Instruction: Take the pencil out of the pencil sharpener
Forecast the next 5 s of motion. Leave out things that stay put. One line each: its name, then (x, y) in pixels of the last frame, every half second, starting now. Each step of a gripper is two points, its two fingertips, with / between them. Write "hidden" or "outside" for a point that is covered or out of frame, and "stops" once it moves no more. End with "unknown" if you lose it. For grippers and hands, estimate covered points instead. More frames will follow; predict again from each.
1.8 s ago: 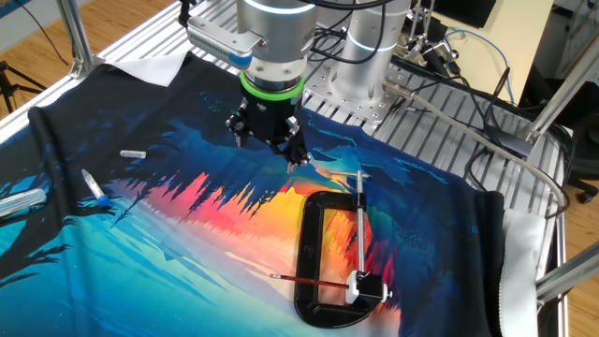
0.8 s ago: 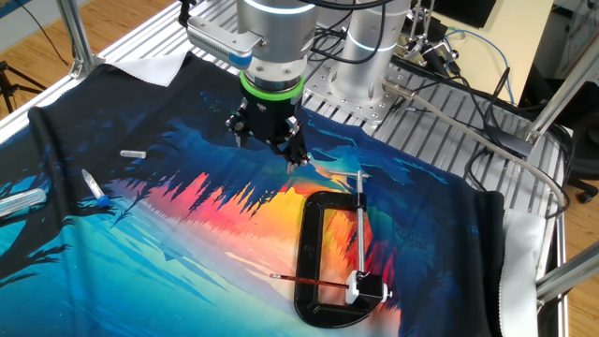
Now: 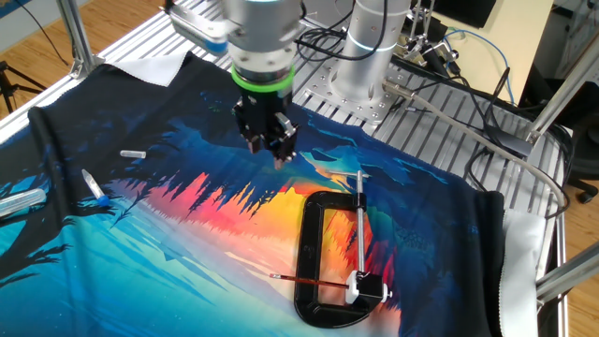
gripper: (282, 164)/(254, 146) (272, 158)/(268, 154) (272, 155)/(272, 155) (274, 154)/(274, 154) (273, 155)/(273, 155) (272, 162)/(272, 162) (274, 166)/(272, 162) (277, 172)/(275, 164) (285, 187)/(284, 178) (288, 205)/(287, 195) (287, 219)/(287, 209)

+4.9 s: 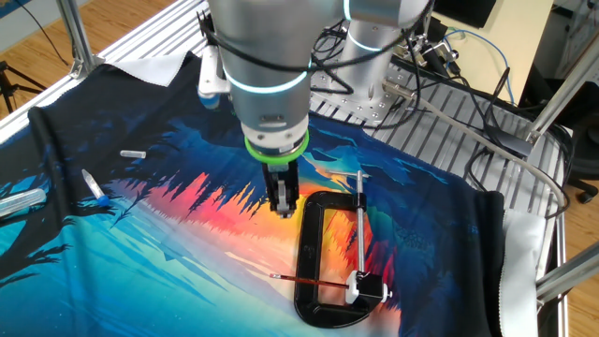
gripper: (287, 216)/(286, 207) (289, 231)/(289, 222) (291, 239)/(292, 230) (294, 239)/(294, 230) (294, 241)/(294, 231) (294, 246)/(294, 227) (294, 249)/(294, 220) (295, 249)/(293, 220) (295, 248)/(293, 222) (297, 249)/(296, 230) (299, 266)/(298, 238)

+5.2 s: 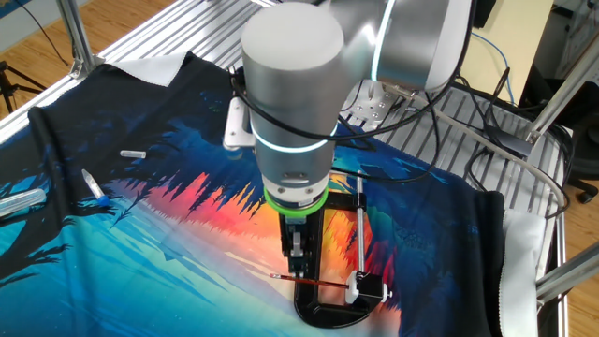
gripper: (299, 268)/(299, 239) (305, 277)/(306, 253) (312, 283)/(312, 262) (314, 286)/(313, 265) (313, 289)/(312, 269) (314, 290)/(312, 270) (313, 290)/(312, 269) (312, 290)/(312, 269) (312, 285)/(311, 274) stops

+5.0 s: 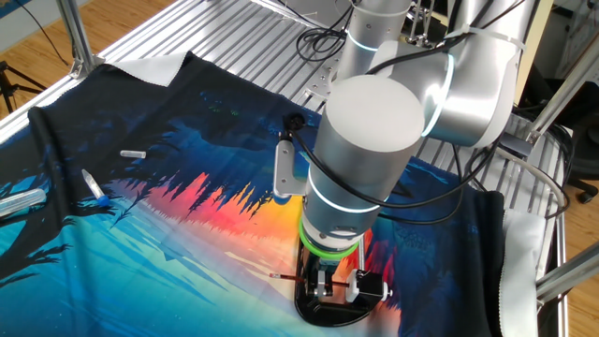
red pencil with eraser: (317, 281) (317, 281) (316, 281) (315, 282) (314, 284) (312, 284) (306, 285) (298, 285) (290, 284) (278, 279) (266, 275)
gripper: (312, 282)/(312, 279) (312, 282)/(312, 278) (311, 283)/(311, 279) (310, 285)/(309, 281) (308, 286)/(308, 282) (306, 287)/(306, 283) (301, 287)/(301, 284) (291, 286)/(291, 283) (284, 288)/(284, 285) (271, 290)/(271, 287) (259, 281)/(258, 278)

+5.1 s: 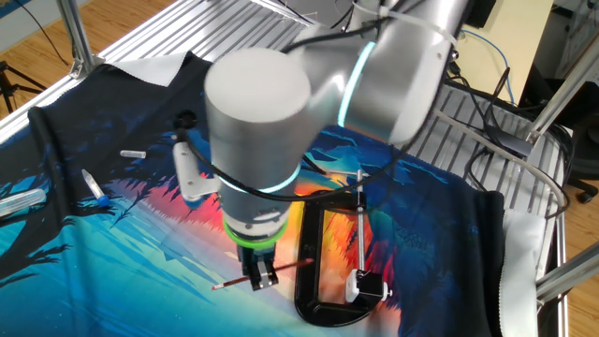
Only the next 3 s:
red pencil with eraser: (263, 274) (248, 260) (234, 247) (223, 238) (220, 238) (217, 239) (215, 240)
gripper: (254, 277)/(253, 274) (241, 262)/(240, 259) (231, 249)/(229, 247) (221, 243)/(219, 241) (219, 242)/(217, 241) (226, 238)/(209, 229) (233, 227)/(215, 218)

